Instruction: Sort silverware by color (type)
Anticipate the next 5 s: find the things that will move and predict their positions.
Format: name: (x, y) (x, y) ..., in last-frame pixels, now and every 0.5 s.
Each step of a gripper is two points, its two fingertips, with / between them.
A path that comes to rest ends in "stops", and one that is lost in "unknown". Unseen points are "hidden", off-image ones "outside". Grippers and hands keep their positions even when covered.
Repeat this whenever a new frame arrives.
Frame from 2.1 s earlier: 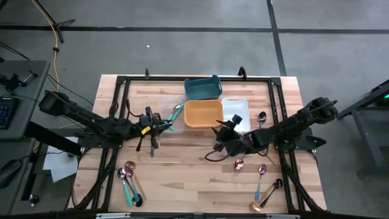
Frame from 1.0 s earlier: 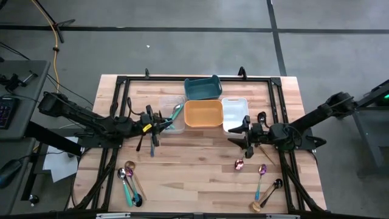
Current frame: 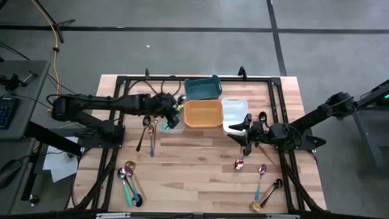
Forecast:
robot's left gripper: (177, 111)/(178, 112) (171, 116)/(172, 117) (171, 115)/(173, 117) (169, 106)/(171, 110) (175, 118)/(175, 118) (181, 116)/(181, 116) (179, 111)/(179, 111) (177, 112)/(177, 112) (182, 125)/(182, 125) (170, 126)/(170, 126) (166, 124)/(166, 124)

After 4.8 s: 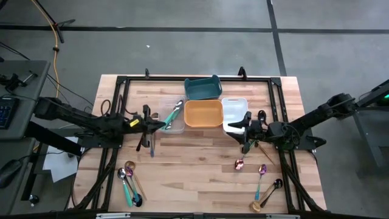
robot's right gripper: (227, 132)/(227, 125) (227, 132)/(227, 125) (227, 132)/(227, 125) (227, 132)/(227, 125) (227, 132)/(227, 125) (227, 132)/(227, 125) (227, 132)/(227, 125) (227, 132)/(227, 125) (225, 132)/(226, 126) (239, 145)/(242, 140) (258, 146)/(264, 142)

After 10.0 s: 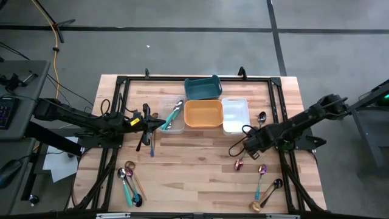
slender copper spoon: hidden hidden hidden (207, 140) (201, 127) (200, 119) (195, 96) (194, 81) (198, 84) (202, 88) (203, 89)
robot's right gripper: (262, 146)/(262, 146) (262, 138)/(262, 137) (231, 152)/(231, 152) (204, 138)/(204, 138) (202, 130)/(202, 130) (202, 130)/(202, 129) (196, 90)/(196, 90) (197, 83)/(197, 82) (202, 87)/(202, 86) (205, 91)/(205, 90) (206, 93)/(206, 90)

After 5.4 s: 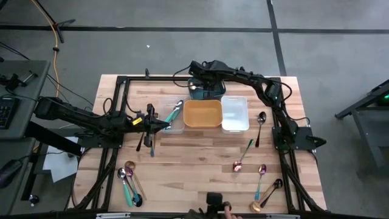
robot's left gripper: (170, 124)/(170, 124) (170, 125)/(170, 125) (170, 125)/(170, 125) (170, 123)/(170, 123) (170, 122)/(170, 122) (170, 122)/(170, 122) (170, 119)/(170, 122) (153, 123)/(158, 127) (141, 129)/(147, 133) (142, 130)/(147, 134) (139, 132)/(145, 135)
robot's right gripper: (210, 87)/(210, 82) (223, 97)/(224, 92) (220, 109)/(221, 105) (215, 117)/(216, 112) (215, 130)/(215, 125) (215, 129)/(214, 124) (215, 129)/(214, 123) (215, 129)/(214, 123) (215, 127)/(215, 121) stops

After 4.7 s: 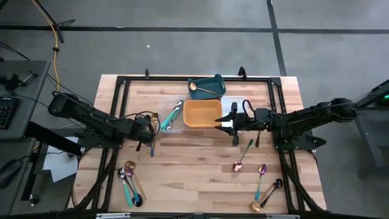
black spoon: (143, 133) (143, 133) (144, 129) (147, 121) (156, 117) (174, 121) (178, 122) (186, 123) (191, 125) stops
robot's left gripper: (138, 132)/(143, 135) (140, 132)/(145, 135) (143, 134)/(143, 134) (140, 122)/(140, 122) (155, 115)/(155, 115) (175, 124)/(175, 124) (179, 123)/(179, 123) (187, 125)/(187, 125) (191, 127)/(191, 127) (192, 129)/(192, 129) (192, 129)/(192, 130)
robot's right gripper: (215, 127)/(215, 121) (215, 126)/(215, 120) (215, 126)/(215, 120) (215, 126)/(215, 120) (215, 126)/(215, 120) (214, 127)/(214, 121) (213, 127)/(213, 122) (203, 125)/(203, 120) (192, 129)/(192, 124) (190, 130)/(190, 126) (191, 129)/(191, 128)

